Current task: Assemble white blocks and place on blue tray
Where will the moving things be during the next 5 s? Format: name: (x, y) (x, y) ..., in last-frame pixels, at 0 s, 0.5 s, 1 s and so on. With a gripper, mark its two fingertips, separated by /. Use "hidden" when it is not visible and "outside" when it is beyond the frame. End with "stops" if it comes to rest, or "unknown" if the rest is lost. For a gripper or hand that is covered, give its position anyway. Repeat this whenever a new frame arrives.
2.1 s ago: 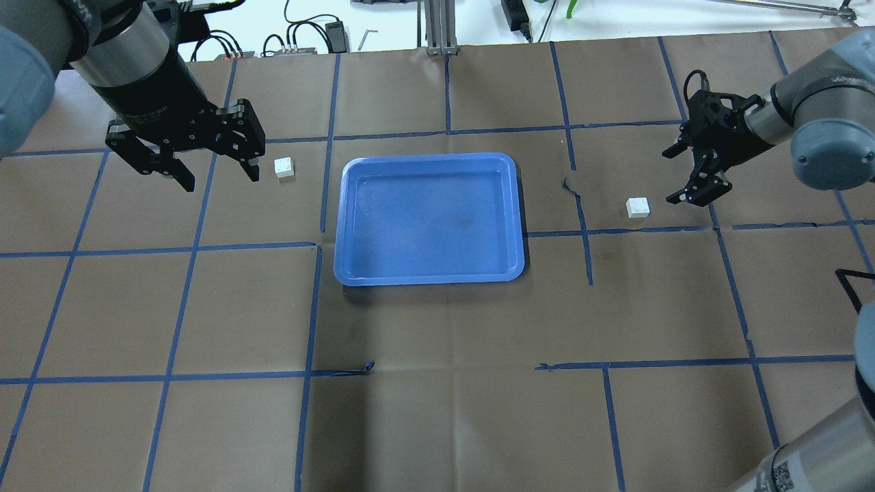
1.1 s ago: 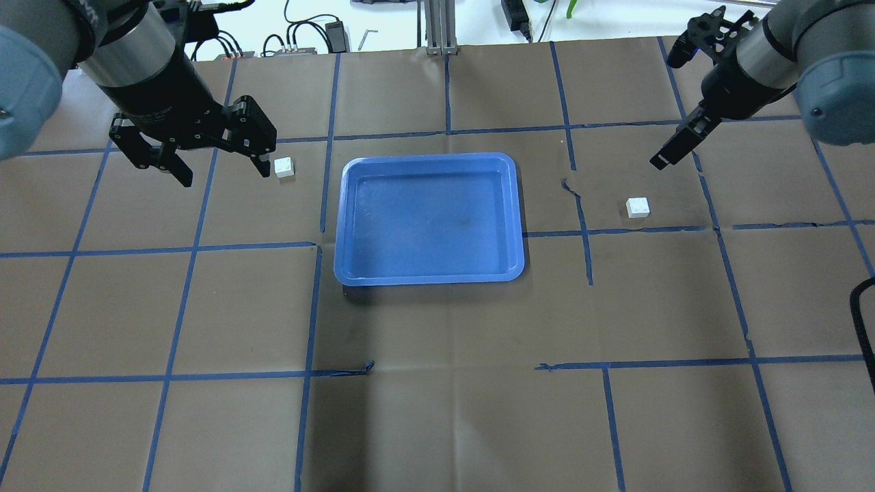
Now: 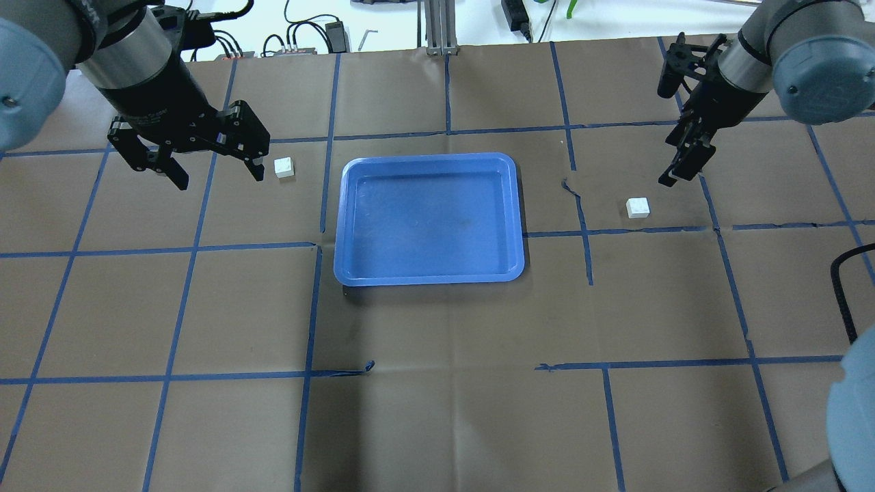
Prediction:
small white block: (284, 168) (284, 168) (284, 168) (284, 168) (284, 168) (282, 167) (282, 164) (283, 155) hidden (355, 213) (365, 217)
small white block: (637, 208) (637, 208) (637, 208) (637, 208) (637, 208) (640, 196) (641, 172) (570, 175) (511, 205) (508, 213) (548, 195)
robot's left gripper: (194, 186)/(261, 177) (207, 177)/(266, 167) (234, 166)/(284, 158) (252, 165)/(297, 157) (264, 172)/(306, 165) (275, 177)/(306, 172) (280, 173)/(298, 170) (283, 164)/(298, 166) (322, 186)/(334, 197) (344, 203)/(347, 218) (362, 215)/(363, 231)
robot's right gripper: (662, 183)/(670, 146) (670, 214)/(661, 175) (645, 222)/(637, 180) (642, 228)/(634, 188) (638, 223)/(633, 192) (640, 205)/(637, 189) (641, 183)/(639, 166) (574, 185)/(572, 168) (507, 216)/(508, 199) (499, 234)/(501, 216) (548, 198)/(549, 181)

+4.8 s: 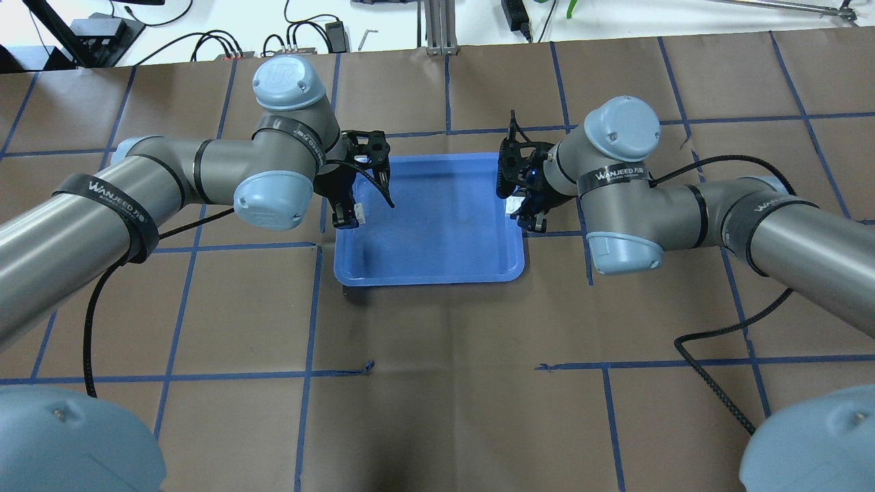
small white block: (355, 213) (375, 221) (404, 228) (411, 232) stops
small white block: (515, 206) (580, 183) (600, 185) (602, 186) (570, 187) (531, 188) (463, 204) (445, 218) (436, 222) (433, 219) (429, 220)
robot's left gripper: (355, 212)/(357, 227) (375, 218)/(376, 234) (407, 224)/(408, 240) (411, 219)/(413, 245) (394, 189)/(399, 232) (343, 182)/(359, 225) (297, 188)/(343, 217) (274, 192)/(338, 202) (251, 177)/(321, 181) (234, 171)/(305, 172) (227, 168)/(299, 169)
robot's right gripper: (516, 216)/(518, 198) (580, 193)/(580, 176) (601, 196)/(600, 179) (602, 196)/(600, 179) (588, 194)/(587, 177) (529, 199)/(530, 182) (463, 215)/(465, 198) (439, 232)/(441, 215) (434, 230)/(436, 213) (433, 229)/(435, 212) (428, 228)/(430, 211)

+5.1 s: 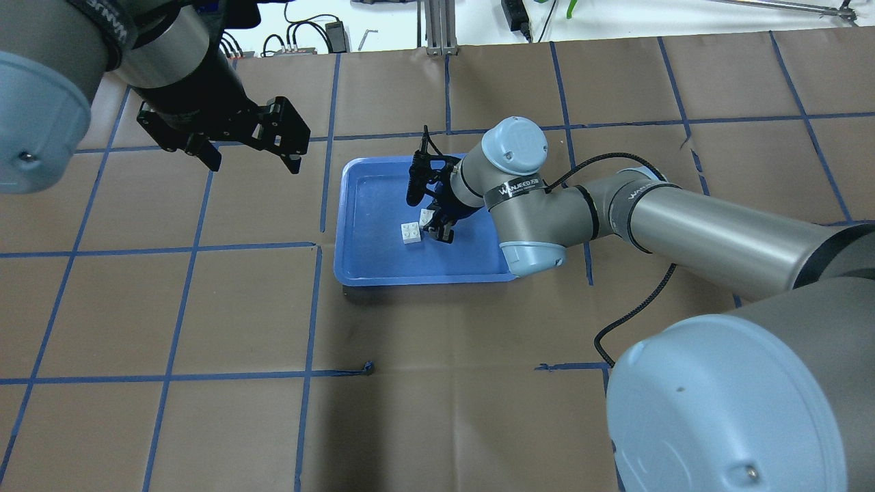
robot's left gripper: (226, 168)/(297, 169) (219, 168)/(290, 168) (215, 173)/(287, 174) (204, 168)/(277, 170) (201, 173)/(275, 176) (200, 174)/(274, 177) (199, 180)/(273, 183) (194, 192)/(268, 197) (186, 184)/(261, 188) (183, 182)/(259, 187) (190, 192)/(265, 197)
robot's right gripper: (427, 228)/(430, 212) (425, 235)/(427, 219) (423, 238)/(425, 221) stops

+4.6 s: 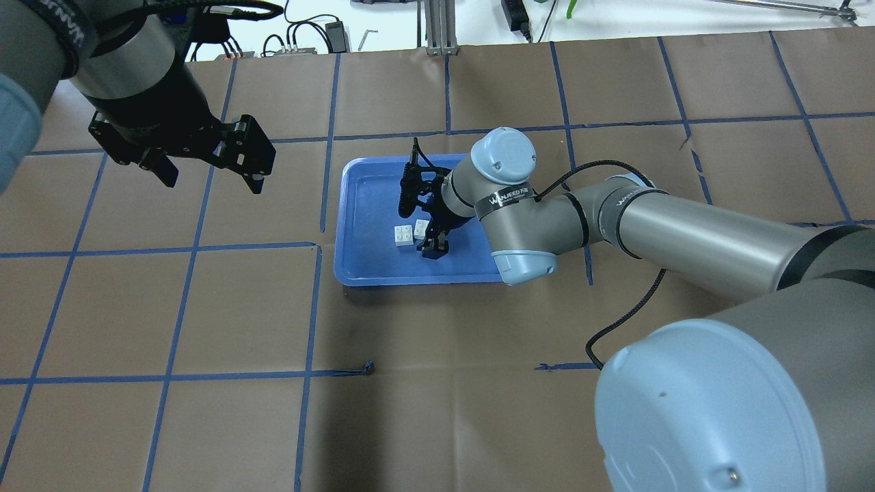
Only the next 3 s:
robot's left gripper: (183, 185)/(259, 189) (192, 193)/(268, 198) (201, 194)/(276, 200) (201, 193)/(276, 198) (201, 193)/(276, 198) (204, 190)/(279, 193) (217, 178)/(290, 177)
robot's right gripper: (421, 248)/(426, 212) (420, 243)/(424, 216) (419, 243)/(423, 212) (430, 225)/(438, 182) (502, 177)/(527, 142) (559, 173)/(606, 151) (590, 162)/(657, 156)

